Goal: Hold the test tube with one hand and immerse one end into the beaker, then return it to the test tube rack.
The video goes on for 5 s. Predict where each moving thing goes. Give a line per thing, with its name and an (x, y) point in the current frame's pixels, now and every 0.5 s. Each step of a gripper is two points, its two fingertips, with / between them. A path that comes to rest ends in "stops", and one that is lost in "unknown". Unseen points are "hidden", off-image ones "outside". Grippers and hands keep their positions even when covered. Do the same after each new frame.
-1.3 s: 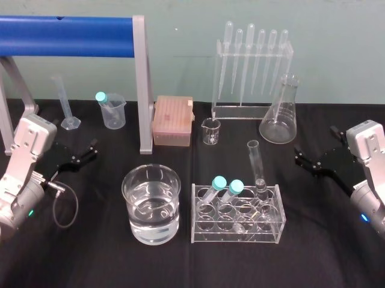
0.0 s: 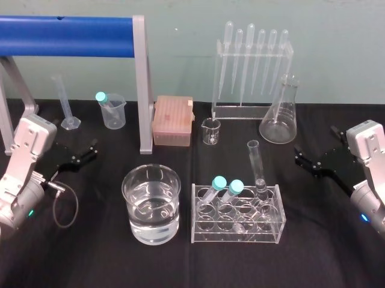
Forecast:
glass test tube: (260, 181) (261, 181) (262, 181) (262, 181) (262, 181) (261, 181) (260, 181) (260, 181) (261, 178) (262, 174) (269, 152)
robot's right gripper: (295, 145)/(329, 128) (299, 140)/(333, 124) (290, 100)/(320, 82) (253, 146)/(274, 120) (239, 159)/(259, 136) (235, 161)/(256, 138) (235, 161)/(256, 138) (237, 157)/(253, 140) (244, 152)/(250, 146) (245, 152)/(250, 146) (257, 123)/(262, 117)

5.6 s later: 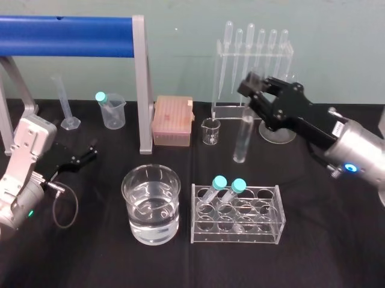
glass test tube: (248, 116) (236, 112) (237, 112) (238, 112) (229, 113) (184, 119) (152, 133) (141, 157) (138, 172) stops
robot's right gripper: (241, 82)/(246, 77) (227, 80)/(232, 74) (228, 80)/(233, 74) (229, 80)/(234, 74) (229, 80)/(234, 74) (180, 70)/(183, 62) (127, 107)/(129, 99) (116, 134)/(118, 126) (112, 152)/(115, 144) stops

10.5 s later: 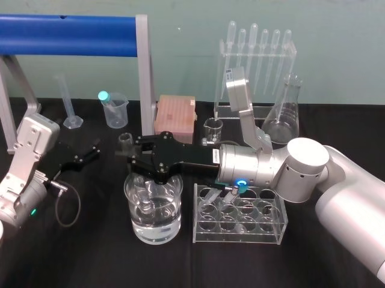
glass test tube: (138, 175) (138, 175) (138, 173) (185, 147) (233, 121) (281, 109) (283, 136) (274, 147) (273, 152) (268, 162) (264, 170)
robot's right gripper: (112, 155)/(114, 147) (112, 155)/(114, 147) (113, 153)/(115, 146) (122, 113)/(125, 104) (194, 37)/(199, 29) (280, 70)/(286, 65) (277, 101)/(283, 97) (265, 115)/(271, 110) (264, 120)/(269, 116) (258, 131)/(263, 127) (253, 140)/(258, 136)

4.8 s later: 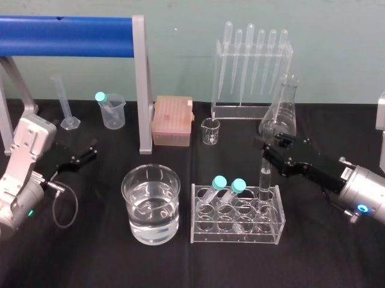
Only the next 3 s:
glass test tube: (266, 167) (262, 173) (262, 173) (262, 174) (261, 178) stops
robot's right gripper: (256, 137)/(260, 133) (250, 144)/(254, 139) (250, 143)/(255, 139) (246, 145)/(257, 135) (242, 149)/(261, 132) (251, 97)/(276, 73) (293, 105)/(326, 91)

